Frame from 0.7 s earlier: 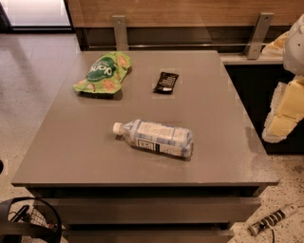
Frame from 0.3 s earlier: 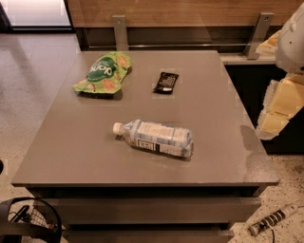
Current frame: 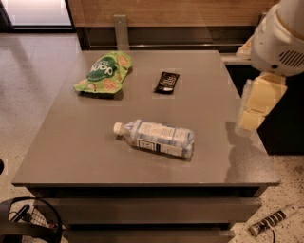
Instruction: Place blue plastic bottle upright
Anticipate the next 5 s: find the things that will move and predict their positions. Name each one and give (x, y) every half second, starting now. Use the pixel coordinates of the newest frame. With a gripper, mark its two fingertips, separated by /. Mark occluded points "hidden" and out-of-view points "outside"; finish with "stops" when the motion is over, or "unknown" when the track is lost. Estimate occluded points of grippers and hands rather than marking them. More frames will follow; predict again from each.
blue plastic bottle: (155, 138) (155, 138) (155, 138) (155, 138) (155, 138) (155, 138) (155, 138) (155, 139) (153, 142) (152, 144) (152, 145)
robot gripper: (243, 133)/(237, 55) (210, 134)/(211, 58) (182, 141)/(189, 68) (158, 151)/(170, 81) (144, 158)/(159, 92) (139, 163)/(154, 98) (138, 166)/(152, 106) (141, 163)/(151, 118) (143, 157)/(150, 127) (144, 155)/(150, 131) (143, 155)/(150, 131)

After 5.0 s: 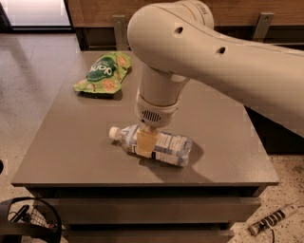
blue plastic bottle: (152, 145) (162, 129) (173, 109) (179, 97) (175, 91) (167, 86) (160, 82) (156, 89) (151, 97) (148, 104) (149, 106)
robot gripper: (143, 155)/(150, 131) (152, 139)/(159, 115) (161, 119)/(166, 96) (167, 108)/(171, 85) (165, 102)/(168, 79) (159, 100)/(163, 74) (153, 97)/(158, 70) (148, 103)/(154, 77) (144, 109)/(151, 84) (140, 115)/(147, 91) (141, 118)/(149, 95)

